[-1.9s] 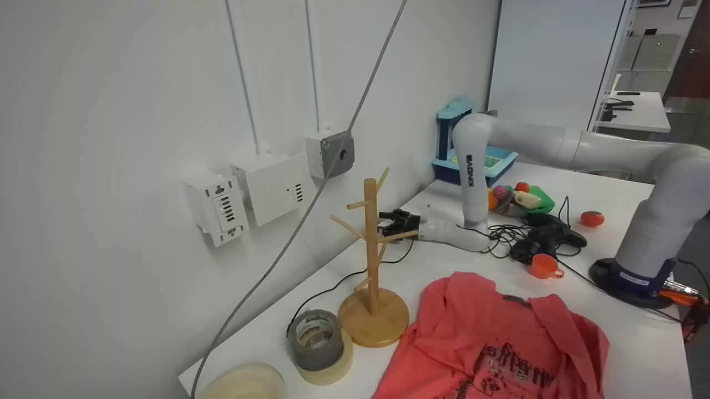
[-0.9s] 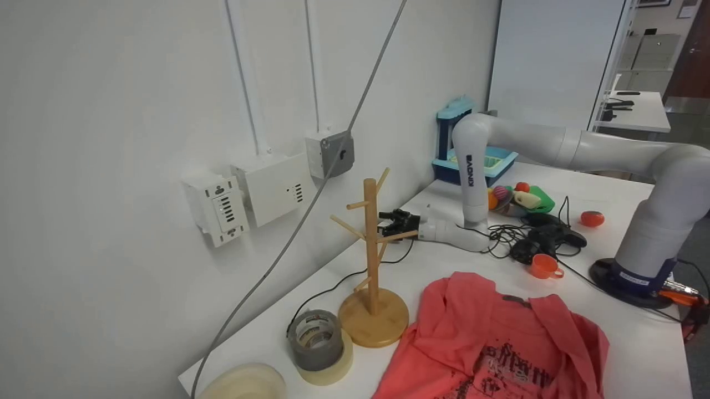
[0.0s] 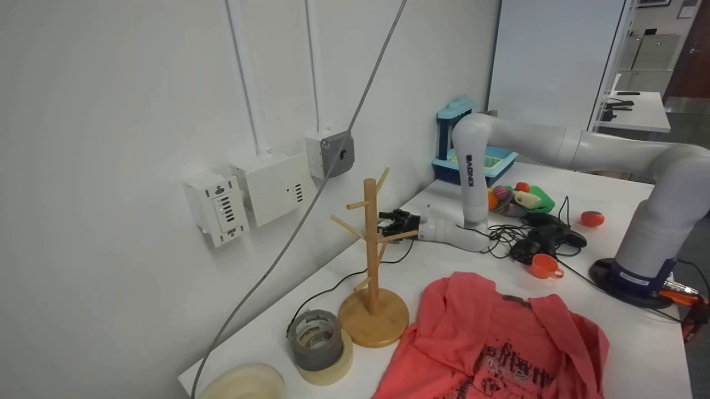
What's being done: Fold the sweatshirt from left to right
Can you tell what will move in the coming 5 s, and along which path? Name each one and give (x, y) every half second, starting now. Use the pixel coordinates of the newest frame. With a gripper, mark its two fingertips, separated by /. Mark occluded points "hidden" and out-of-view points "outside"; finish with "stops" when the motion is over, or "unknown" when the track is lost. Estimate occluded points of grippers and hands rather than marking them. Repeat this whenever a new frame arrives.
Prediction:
gripper: outside outside outside outside outside outside outside (636, 356)/outside (626, 367)/outside outside outside

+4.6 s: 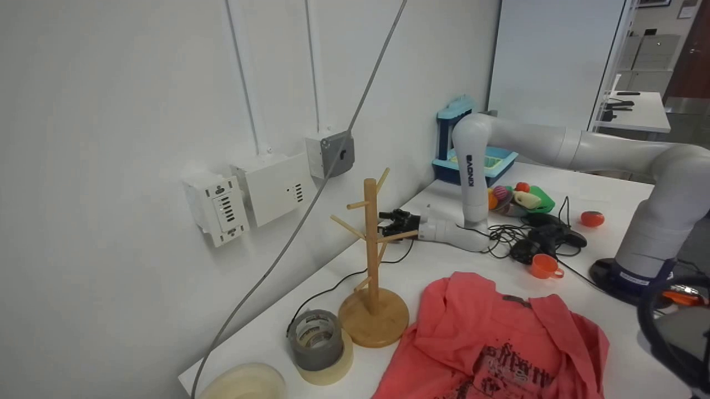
red sweatshirt: (496, 361) (496, 361) (496, 361) (496, 361) (496, 362) (495, 364) (495, 365) (495, 366) (500, 364) (514, 361) (529, 355)
gripper: outside outside outside outside outside outside outside outside outside (633, 374)/(633, 376) (634, 313)/(633, 314)

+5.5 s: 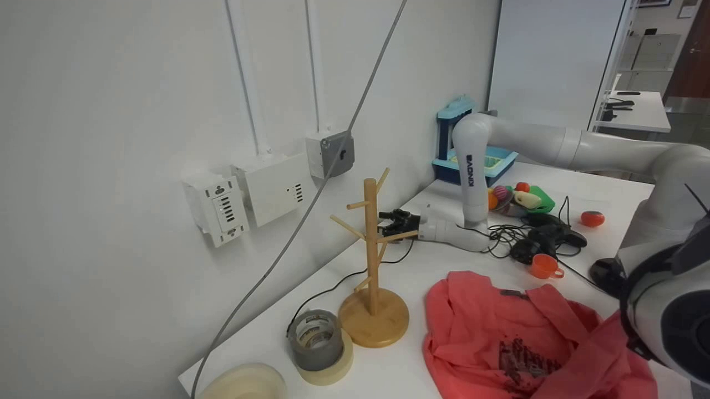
gripper: (659, 302)/(647, 318) (660, 303)/(628, 343) (594, 327)/(570, 376) (540, 374)/outside outside outside outside outside outside outside outside

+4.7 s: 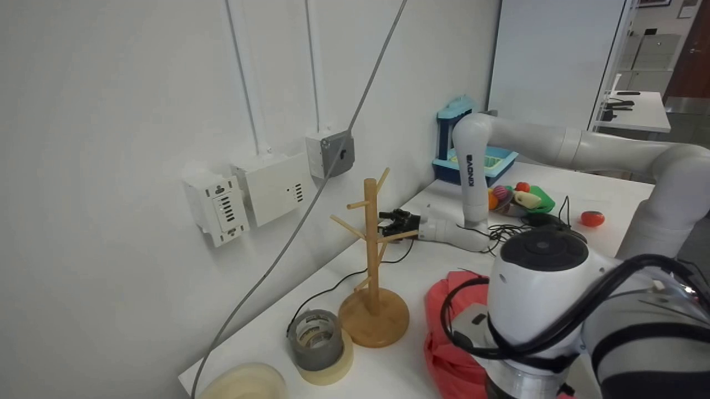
red sweatshirt: (530, 355) (530, 350) (529, 345) (529, 343) (528, 342) (528, 340) (528, 341) (528, 341) (527, 344) (525, 350) (524, 357)
gripper: outside outside (509, 320)/(510, 322) (500, 270)/(501, 272) (487, 251)/(487, 253) (488, 258)/(486, 267) (487, 254)/(476, 283) (474, 282)/(463, 321) (461, 305)/(455, 346) (456, 332)/(454, 376) (464, 341)/(465, 390)

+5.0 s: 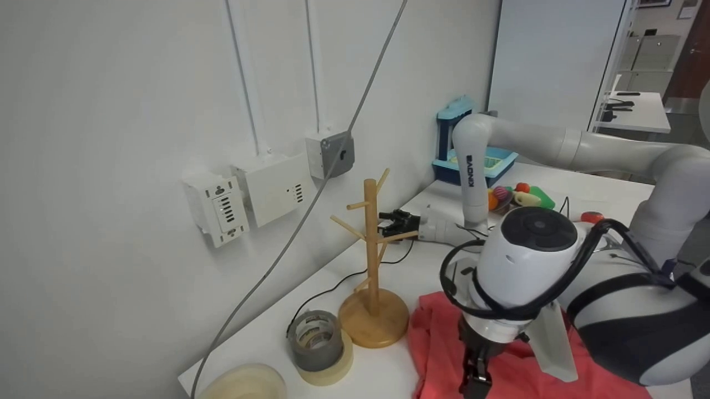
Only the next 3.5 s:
gripper: (464, 341)/(465, 390) (458, 333)/(458, 382) (458, 290)/(458, 340) (494, 278)/(491, 331) (540, 278)/(539, 337) (550, 279)/(551, 340) stops

